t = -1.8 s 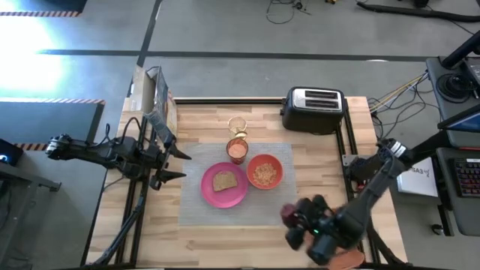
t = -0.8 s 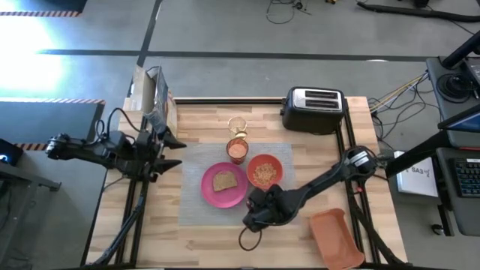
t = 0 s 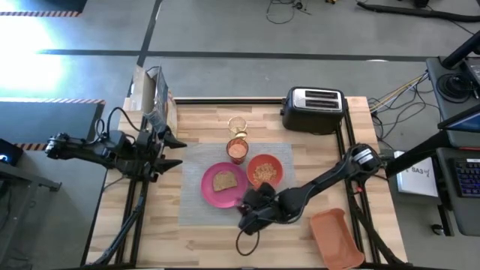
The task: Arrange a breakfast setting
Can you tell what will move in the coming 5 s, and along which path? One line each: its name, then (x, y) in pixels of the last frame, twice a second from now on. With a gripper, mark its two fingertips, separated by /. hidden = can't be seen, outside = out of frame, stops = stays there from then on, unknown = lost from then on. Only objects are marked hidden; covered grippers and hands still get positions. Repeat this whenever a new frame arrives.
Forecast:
dark red apple: (245, 202) (225, 168) (224, 170) (229, 165) (228, 165) (226, 165) (226, 166) stops
robot's left gripper: (187, 146)/(183, 160) (186, 145)/(182, 160) (187, 132)/(188, 145) (194, 146)/(193, 160) (206, 159)/(204, 174) (207, 159)/(206, 174) (210, 161)/(208, 177) (209, 161)/(207, 176) (211, 161)/(209, 177) (212, 162)/(210, 178) (214, 158)/(212, 179)
robot's right gripper: (241, 211)/(247, 200) (220, 173)/(228, 163) (220, 173)/(227, 161) (225, 169)/(232, 156) (223, 168)/(230, 155) (222, 168)/(230, 154) (223, 167)/(231, 154) (221, 174)/(227, 161) stops

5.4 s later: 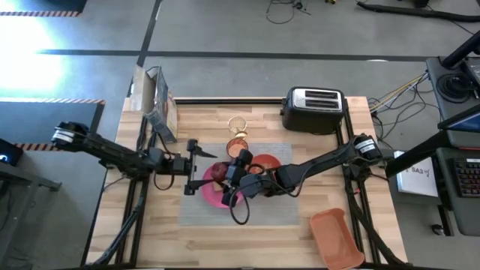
dark red apple: (220, 172) (217, 173) (217, 173) (217, 173) (217, 173) (217, 164) (215, 156) (208, 151) (203, 151) (207, 154) (210, 157)
robot's left gripper: (217, 157)/(216, 178) (218, 159)/(216, 180) (221, 160)/(218, 180) (226, 164)/(223, 179) (225, 164)/(223, 179) (225, 162)/(224, 176) (218, 144)/(222, 156) (210, 144)/(215, 155) (205, 145)/(211, 154) (209, 148)/(215, 156) (213, 148)/(219, 159)
robot's right gripper: (215, 178)/(221, 164) (212, 178)/(217, 164) (212, 179)/(216, 165) (213, 180)/(217, 165) (213, 180)/(218, 165) (214, 181)/(221, 162) (235, 177)/(245, 160) stops

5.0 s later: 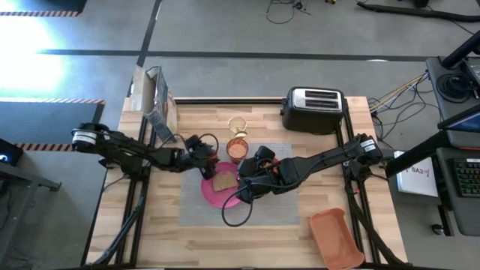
robot's left gripper: (213, 148)/(219, 159) (216, 143)/(222, 156) (210, 141)/(215, 155) (211, 156)/(211, 172) (211, 160)/(210, 175) (211, 159)/(209, 174) (210, 156)/(209, 171) (210, 156)/(209, 170) (209, 153)/(209, 165) (208, 154)/(208, 165) (206, 151)/(206, 162)
robot's right gripper: (239, 178)/(248, 161) (240, 177)/(248, 160) (247, 154)/(254, 137) (247, 143)/(251, 128) (241, 141)/(245, 127) (241, 139)/(244, 124) (242, 137)/(245, 123) (243, 131)/(244, 127) (241, 131)/(241, 131) (245, 125)/(245, 124) (250, 115)/(252, 111)

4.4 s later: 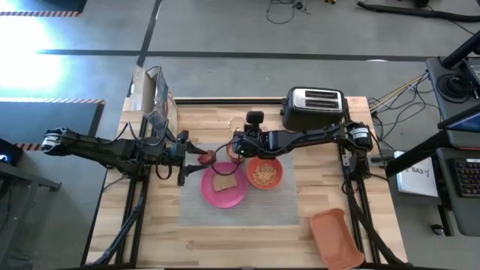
gold wire cutlery holder: (238, 127) (238, 127) (238, 127) (238, 127) hidden hidden hidden hidden hidden (249, 130) hidden
robot's left gripper: (208, 154)/(208, 165) (207, 153)/(207, 164) (205, 151)/(205, 162) (207, 152)/(207, 163) (207, 152)/(207, 163) (206, 150)/(207, 162) (206, 147)/(207, 158) (206, 145)/(207, 156) (206, 143)/(208, 154) (206, 143)/(208, 153) (210, 140)/(212, 152)
robot's right gripper: (245, 124)/(245, 124) (250, 115)/(251, 112) (252, 121)/(255, 111) (244, 138)/(240, 128) (239, 143)/(233, 135) (239, 137)/(235, 131) (237, 134)/(234, 130) (236, 129)/(236, 129) (237, 122)/(237, 122) (237, 108)/(237, 108) (228, 113)/(228, 113)

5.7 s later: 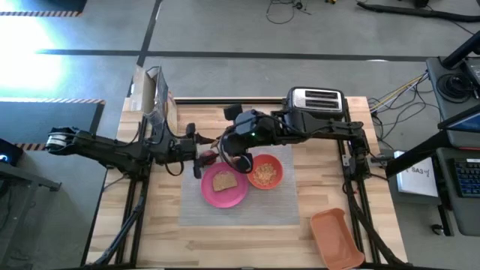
gold spoon: (218, 142) (226, 143) (217, 146) (215, 146) (215, 148) (213, 146) (210, 142) (209, 142) (209, 143) (214, 133) (235, 122)
robot's left gripper: (219, 141)/(221, 153) (218, 143)/(219, 152) (219, 142)/(220, 151) (219, 146)/(220, 150) (220, 148)/(220, 148) (219, 146)/(219, 146) (214, 139)/(214, 139) (212, 139)/(212, 139) (212, 138)/(212, 139) (212, 136)/(213, 142) (211, 134)/(212, 145)
robot's right gripper: (220, 137)/(220, 137) (226, 132)/(226, 132) (219, 138)/(219, 138) (217, 138)/(217, 138) (220, 140)/(220, 139) (229, 141)/(231, 133) (222, 150)/(224, 143) (215, 147)/(216, 140) (215, 144)/(215, 144) (214, 145)/(214, 145) (247, 120)/(247, 120)

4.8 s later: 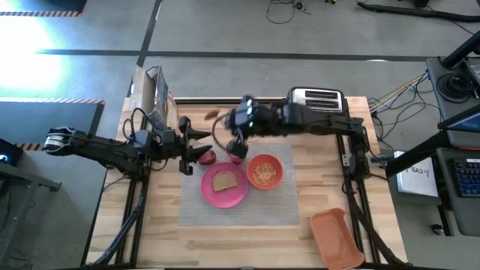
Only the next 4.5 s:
gold spoon: (223, 118) (254, 127) (281, 157) (285, 175) (287, 178) (287, 179) stops
robot's left gripper: (212, 134)/(212, 144) (214, 139)/(214, 150) (209, 139)/(209, 151) (200, 139)/(201, 151) (192, 139)/(192, 150) (191, 139)/(191, 151) (191, 139)/(191, 151) (191, 139)/(191, 151) (191, 139)/(191, 151) (188, 137)/(189, 149)
robot's right gripper: (227, 128)/(227, 128) (263, 138)/(263, 138) (283, 166)/(283, 166) (284, 187)/(285, 187) (284, 190)/(284, 190) (294, 190)/(294, 190) (291, 190)/(291, 190) (285, 190)/(285, 190) (283, 190)/(287, 190) (280, 182)/(283, 178)

